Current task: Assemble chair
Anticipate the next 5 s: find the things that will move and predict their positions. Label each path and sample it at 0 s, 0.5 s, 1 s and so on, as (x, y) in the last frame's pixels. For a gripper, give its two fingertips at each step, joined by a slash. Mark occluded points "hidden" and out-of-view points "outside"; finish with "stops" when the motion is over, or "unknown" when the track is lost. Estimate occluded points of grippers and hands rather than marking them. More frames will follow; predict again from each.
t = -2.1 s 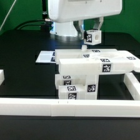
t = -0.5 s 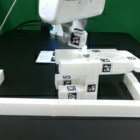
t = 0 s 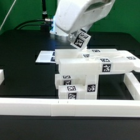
white cube nut with tags: (81, 40) (81, 38) (74, 29) (74, 32) (77, 36) (81, 36) (83, 34) (84, 37) (86, 41) (88, 45) (87, 47)
gripper: (74, 40)/(79, 37) (74, 36)/(79, 32) (67, 29)/(72, 25) (69, 33)/(74, 29) (75, 34)/(78, 29) (80, 38)/(81, 32) (81, 35)/(79, 28) (82, 38)/(80, 31) (88, 46)/(85, 38) (90, 47)/(86, 39) (88, 49)/(85, 41)

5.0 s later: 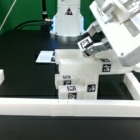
white cube nut with tags: (87, 47) (83, 54) (80, 56) stops
gripper: (88, 49)/(85, 41) (89, 52)/(83, 39) (89, 54)/(82, 35) (87, 43)/(85, 24) (86, 45)/(85, 26) (82, 41)/(82, 23) (71, 39)/(72, 20) (55, 35)/(59, 15) (46, 34)/(52, 15) (25, 35)/(38, 16) (23, 41)/(36, 23)

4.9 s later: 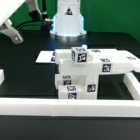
gripper: (23, 40)/(36, 23) (25, 43)/(35, 30) (26, 46)/(35, 34) (50, 56)/(52, 45) (56, 60)/(55, 49) (57, 63)/(56, 51) (57, 69)/(53, 58) (59, 69)/(55, 57) (53, 64)/(50, 53) (61, 67)/(57, 53) (70, 65)/(64, 52)

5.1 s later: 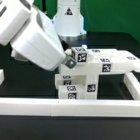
white cube nut with tags: (80, 56) (80, 55) (79, 55) (79, 55) (79, 55) (79, 55) (79, 55) (79, 53) (75, 45) (75, 39) (80, 35)
gripper: (72, 65)/(66, 51) (78, 64)/(71, 51) (77, 63)/(70, 50) (76, 58)/(69, 46) (76, 60)/(70, 47) (76, 63)/(70, 50) (74, 62)/(71, 54) (73, 61)/(71, 55) (68, 47)/(66, 42) (68, 44)/(66, 40) (74, 36)/(72, 33)

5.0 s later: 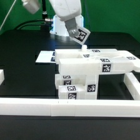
white cube nut with tags: (80, 35) (89, 37) (99, 40) (99, 42) (90, 42) (109, 30) (97, 14) (96, 21) (94, 28) (92, 37) (89, 46)
gripper: (74, 36)/(72, 33) (86, 36)/(82, 34) (99, 36)/(93, 35) (97, 39)/(89, 39) (94, 37)/(82, 38) (112, 19)/(99, 24) (102, 6)/(88, 10) (99, 11)/(86, 15) (99, 19)/(86, 22) (95, 29)/(82, 32) (93, 40)/(81, 43)

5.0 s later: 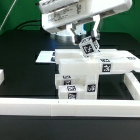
white cube nut with tags: (89, 46) (88, 47) (88, 48) (90, 47) (91, 46) (91, 50) stops
gripper: (93, 40)/(81, 43) (92, 42)/(80, 45) (92, 43)/(80, 46) (95, 41)/(83, 44) (95, 41)/(83, 44) (94, 44)/(83, 47) (94, 45)/(83, 48) (98, 44)/(79, 49) (103, 35)/(75, 42) outside/(82, 11) (109, 1)/(94, 15)

